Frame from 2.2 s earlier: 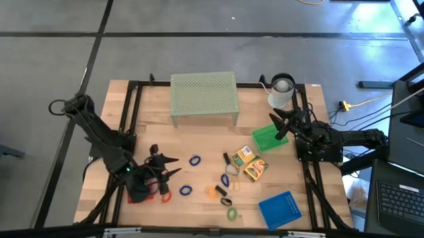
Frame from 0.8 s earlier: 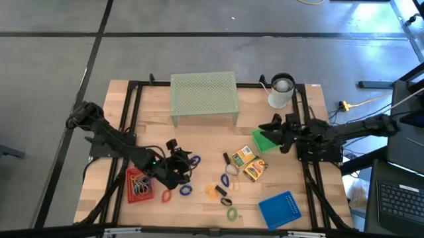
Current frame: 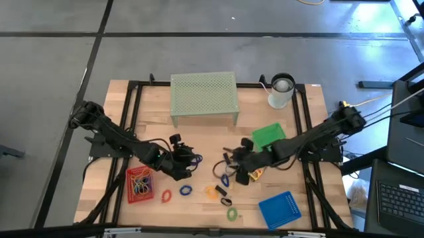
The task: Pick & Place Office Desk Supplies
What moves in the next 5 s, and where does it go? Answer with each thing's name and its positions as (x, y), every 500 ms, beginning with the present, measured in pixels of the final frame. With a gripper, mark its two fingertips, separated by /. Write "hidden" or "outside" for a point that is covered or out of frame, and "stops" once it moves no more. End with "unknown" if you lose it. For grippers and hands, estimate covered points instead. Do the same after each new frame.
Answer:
yellow battery pack with white label: (242, 157) hidden (242, 157) (242, 157) (242, 157) (242, 155) (240, 153) hidden (233, 152) stops
robot's right gripper: (229, 167)/(230, 159) (227, 181)/(228, 173) (229, 164)/(233, 157) (229, 164)/(234, 157) (231, 164)/(234, 157) (232, 163)/(233, 161) (233, 164)/(233, 164) (230, 151)/(231, 151) (230, 151)/(230, 151) (229, 151)/(229, 151) (230, 157)/(230, 157)

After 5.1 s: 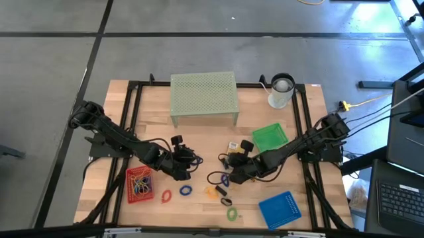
yellow battery pack with white label: (234, 150) (235, 152) (235, 152) (235, 152) (235, 152) (236, 151) (232, 147) (231, 141) (244, 139) (265, 141) (265, 144)
robot's right gripper: (230, 158)/(230, 158) (230, 162)/(231, 161) (231, 168)/(232, 165) (235, 168)/(237, 162) (236, 167)/(238, 161) (237, 164)/(237, 164) (233, 154)/(234, 154) (234, 146)/(234, 146) (250, 143)/(250, 143) (272, 141)/(272, 141) (273, 144)/(274, 142)

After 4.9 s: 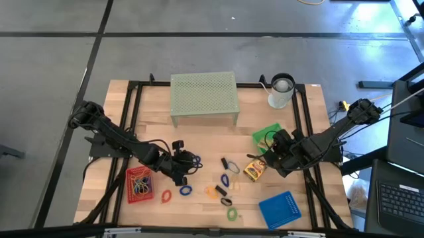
robot's right gripper: (273, 145)/(274, 143) (272, 144)/(276, 141) (258, 163)/(261, 159) (244, 182)/(246, 177) (245, 183)/(245, 177) (246, 184)/(247, 179) (247, 181)/(248, 175) (249, 178)/(250, 173) (249, 178)/(250, 176) (250, 177)/(250, 177) (245, 178)/(245, 178)

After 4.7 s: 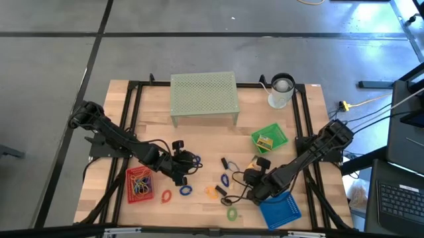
yellow and black battery pack: (254, 167) (250, 168) (249, 168) (249, 168) (247, 170) (244, 174) (241, 178) stops
robot's left gripper: (193, 159)/(194, 166) (193, 159)/(194, 166) (193, 159)/(194, 166) (193, 159)/(194, 166) (193, 159)/(194, 166) (194, 160)/(194, 166) (197, 158)/(198, 165) (207, 166)/(207, 173) (226, 180)/(223, 188) (235, 181)/(231, 189) (233, 182)/(229, 189)
robot's right gripper: (249, 178)/(249, 177) (244, 176)/(244, 176) (247, 174)/(247, 174) (248, 170)/(248, 170) (251, 164)/(251, 164) (252, 157)/(252, 157) (253, 161)/(253, 160) (250, 172)/(256, 165) (252, 176)/(258, 170) (252, 173)/(257, 168) (252, 171)/(257, 166)

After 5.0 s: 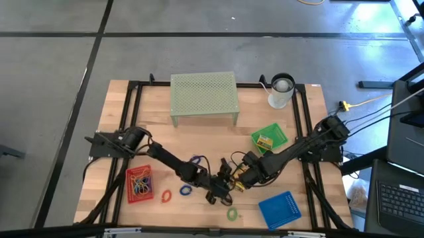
robot's left gripper: (233, 182)/(229, 189) (234, 175)/(232, 181) (233, 182)/(232, 183) (233, 184)/(230, 188) (238, 185)/(234, 191) (237, 182)/(233, 188) (237, 181)/(235, 184) (236, 184)/(236, 184) (237, 180)/(237, 180) (239, 175)/(239, 175) (240, 176)/(240, 176)
robot's right gripper: (252, 171)/(257, 166) (250, 171)/(256, 166) (248, 172)/(254, 167) (249, 173)/(253, 168) (255, 177)/(259, 173) (252, 178)/(256, 174) (250, 179)/(253, 175) (250, 179)/(254, 174) (247, 175)/(250, 171) (245, 183)/(247, 178) (245, 186)/(247, 175)

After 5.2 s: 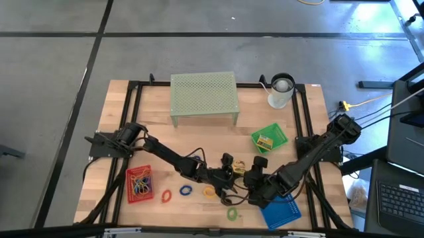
yellow and black battery pack: (239, 170) (239, 172) (239, 173) (240, 174) (258, 151) (264, 140) hidden hidden hidden (272, 138) (272, 138)
robot's left gripper: (240, 176)/(240, 176) (243, 176)/(243, 176) (243, 177)/(243, 177) (243, 173)/(243, 178) (235, 171)/(235, 179) (234, 176)/(234, 183) (234, 177)/(233, 184) (233, 180)/(232, 187) (233, 179)/(232, 186) (222, 180)/(222, 187) (203, 182)/(202, 189)
robot's right gripper: (244, 184)/(246, 173) (243, 180)/(245, 173) (244, 176)/(245, 176) (247, 178)/(247, 178) (258, 154)/(258, 154) (270, 136)/(270, 136) (273, 136)/(273, 136) (265, 136)/(266, 136) (263, 139)/(269, 133) (242, 154)/(246, 148) (225, 163)/(230, 156)

